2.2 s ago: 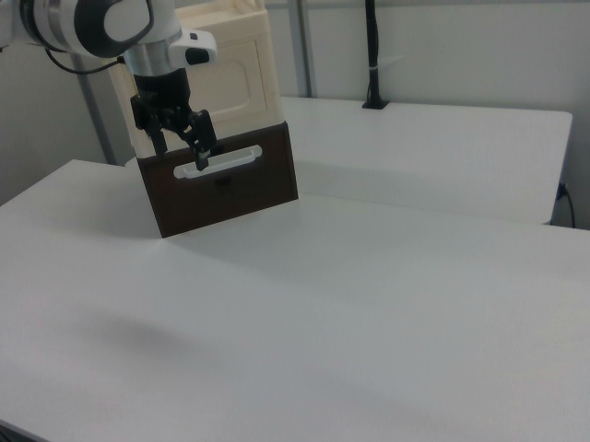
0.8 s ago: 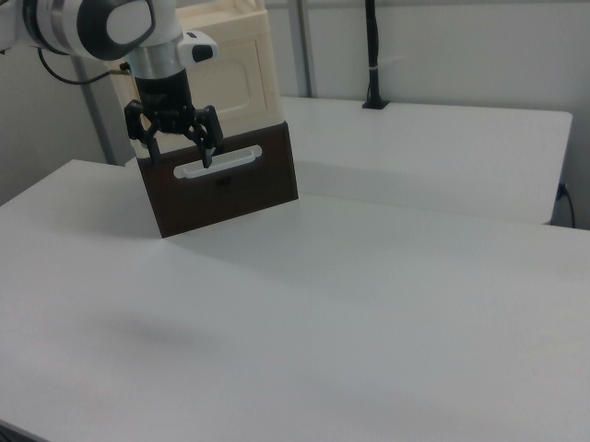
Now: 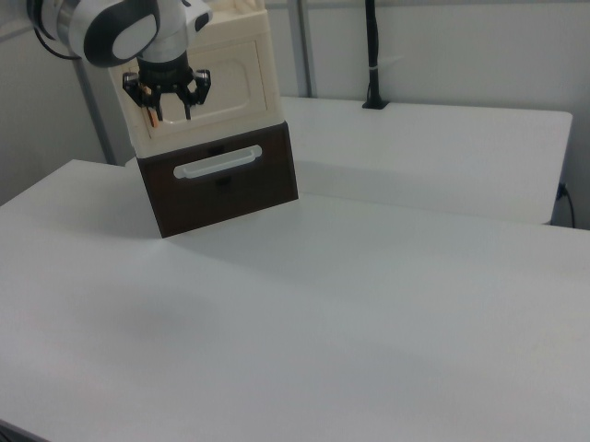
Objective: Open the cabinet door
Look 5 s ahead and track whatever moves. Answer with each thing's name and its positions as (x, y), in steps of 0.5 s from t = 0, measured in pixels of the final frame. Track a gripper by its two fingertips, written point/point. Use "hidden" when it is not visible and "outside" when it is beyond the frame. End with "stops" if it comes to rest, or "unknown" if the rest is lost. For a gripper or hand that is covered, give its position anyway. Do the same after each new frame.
gripper: (188, 115)/(163, 116) (171, 94)/(152, 99) (156, 103)/(150, 104) (158, 109)/(149, 112) (158, 110)/(147, 113) (155, 108)/(147, 110) (152, 108)/(152, 108) (152, 107)/(150, 107) (155, 106)/(140, 109) (157, 108)/(147, 110) (154, 108)/(148, 110)

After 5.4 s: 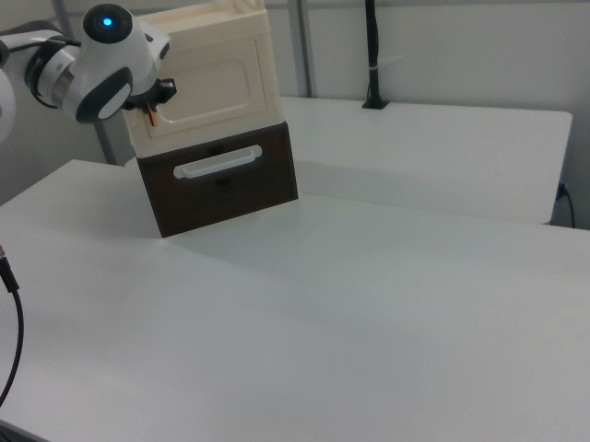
cream cabinet door with copper handle: (201, 88) (204, 91) (208, 93) (217, 96) (226, 98) (234, 99) (240, 99) (246, 99) (252, 99) (262, 98) (271, 96)
gripper: (154, 109)/(148, 110) (158, 112)/(152, 114) (188, 118)/(162, 121) (218, 125)/(184, 127) (247, 132)/(209, 133) (251, 128)/(202, 129) (244, 117)/(197, 115) (258, 121)/(212, 118) (278, 120)/(231, 116) (294, 118)/(249, 113) (318, 118)/(272, 112)

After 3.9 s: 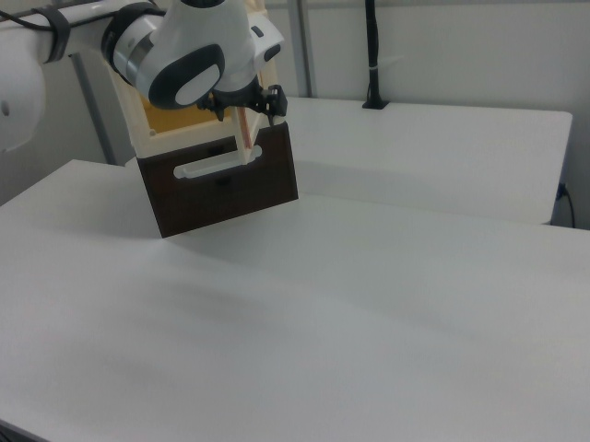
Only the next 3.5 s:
cream cabinet door with copper handle: (250, 99) (259, 98) (269, 97) (276, 96) stops
gripper: (272, 121)/(225, 118) (291, 119)/(245, 114) (315, 119)/(269, 113) (330, 114)/(285, 108) (303, 125)/(254, 122) (243, 150)/(189, 144) (197, 151)/(146, 143) (215, 156)/(169, 147)

